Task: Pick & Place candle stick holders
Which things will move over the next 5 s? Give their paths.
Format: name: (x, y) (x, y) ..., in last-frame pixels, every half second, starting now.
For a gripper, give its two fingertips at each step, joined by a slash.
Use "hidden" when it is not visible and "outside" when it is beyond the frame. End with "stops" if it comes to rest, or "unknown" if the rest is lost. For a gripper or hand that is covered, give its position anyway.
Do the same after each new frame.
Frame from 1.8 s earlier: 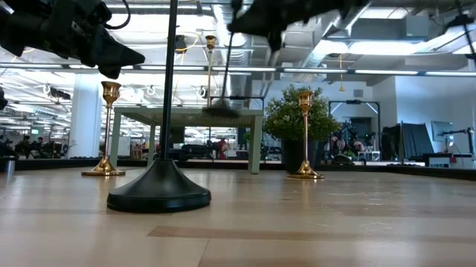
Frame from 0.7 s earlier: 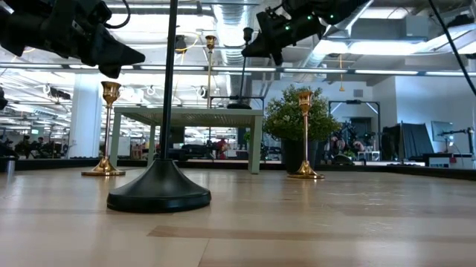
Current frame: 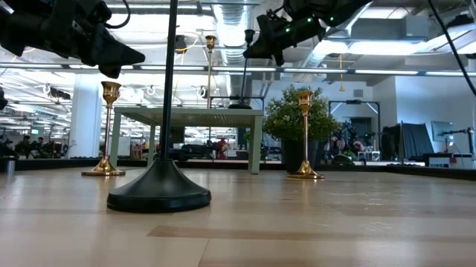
robot's left gripper: (144, 61)/(144, 61) (144, 61)/(144, 61) (144, 61)/(144, 61) (144, 61)/(144, 61) (144, 61)/(144, 61) (144, 61)/(144, 61) (144, 62)/(144, 61) (144, 61)/(144, 61) (145, 56)/(145, 55) (131, 26)/(130, 25) (130, 18)/(130, 18)
robot's right gripper: (243, 54)/(243, 54) (241, 64)/(241, 64) (243, 66)/(243, 66) (243, 62)/(243, 62) (242, 64)/(242, 64) (240, 65)/(240, 66) (250, 51)/(254, 55) (297, 30)/(297, 32) (311, 14)/(311, 14) (314, 27)/(314, 27) (312, 20)/(312, 20)

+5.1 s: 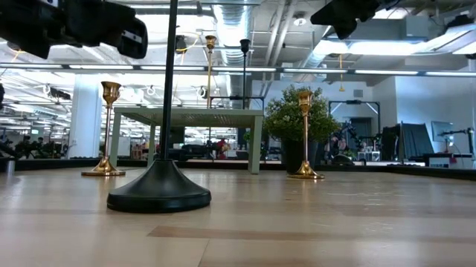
black candlestick holder: (167, 104) (167, 104) (167, 104) (167, 104) (167, 104) (167, 104) (167, 104) (167, 104) (171, 101) (178, 99) (181, 69)
robot's left gripper: (132, 13)/(131, 13) (137, 17)/(137, 16) (142, 36)/(141, 35) (143, 52)/(124, 42) (168, 61)/(131, 37) (196, 63)/(162, 32) (199, 66)/(167, 34) (203, 51)/(169, 10) (198, 44)/(185, 29) (197, 42)/(195, 40) (200, 19)/(199, 18)
robot's right gripper: (312, 20)/(312, 20) (312, 20)/(312, 20) (312, 21)/(312, 21) (316, 25)/(316, 25) (324, 18)/(324, 18) (324, 18)/(324, 18) (324, 19)/(324, 19) stops

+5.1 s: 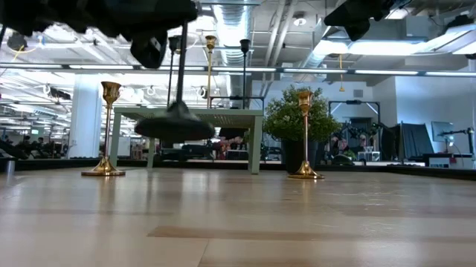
black candlestick holder: (181, 61) (186, 22) (187, 30) (189, 39) (190, 47) (187, 51) (184, 64) (185, 67) (189, 71) stops
robot's left gripper: (195, 11)/(194, 10) outside (209, 1)/(209, 1) (203, 20)/(203, 20) (194, 38)/(194, 38) (190, 43)/(191, 43) (185, 61)/(186, 61) (185, 62)/(185, 62) (191, 69)/(192, 69) stops
robot's right gripper: (326, 22)/(326, 22) (327, 25)/(327, 25) (331, 32)/(331, 32) (334, 35)/(334, 35) (335, 36)/(335, 36) (336, 38)/(336, 38) (336, 38)/(336, 38) (336, 38)/(336, 38) (336, 38)/(336, 38) (336, 41)/(336, 41) (337, 49)/(337, 49)

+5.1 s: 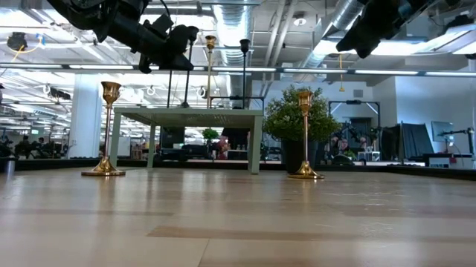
robot's left gripper: (190, 67)/(191, 67) (189, 68)/(191, 67) (186, 69)/(191, 68) (176, 58)/(184, 55) (180, 28)/(180, 19) (189, 20)/(189, 20) (195, 22)/(195, 22) (195, 22)/(195, 22) (195, 22)/(195, 22) (197, 33)/(197, 33) (199, 38)/(199, 38)
robot's right gripper: (337, 49)/(337, 49) (337, 49)/(337, 49) (339, 50)/(339, 50) (341, 52)/(341, 52) (337, 47)/(337, 47) (367, 52)/(367, 52) outside outside outside outside outside

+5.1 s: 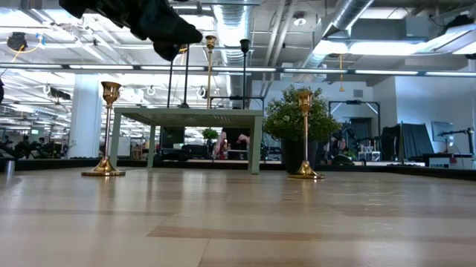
robot's left gripper: (199, 38)/(199, 38) (200, 37)/(200, 36) (200, 37)/(200, 37) (200, 37)/(200, 37) (200, 37)/(199, 37) (200, 37)/(199, 37) (200, 37)/(199, 37) (200, 37)/(199, 37) (202, 33)/(202, 33) (206, 32)/(204, 29) (244, 50)/(242, 41)
robot's right gripper: outside outside outside outside outside outside outside outside outside (453, 16)/(453, 16) outside

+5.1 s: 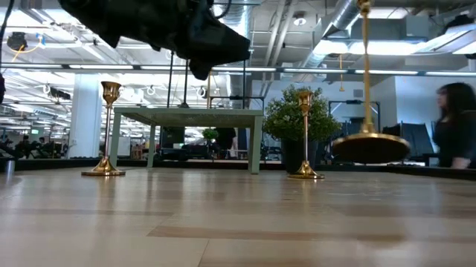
gold candlestick holder: (367, 80) (297, 74) (265, 71) (260, 70) (268, 72) (277, 75) (275, 74) (265, 72) (259, 71) stops
robot's left gripper: (248, 54)/(247, 45) (270, 59)/(271, 49) (276, 65)/(278, 54) (277, 60)/(277, 58) (277, 59)/(277, 59) (277, 61)/(277, 60) (277, 62)/(277, 53) (277, 61)/(277, 52) (277, 57)/(277, 56) stops

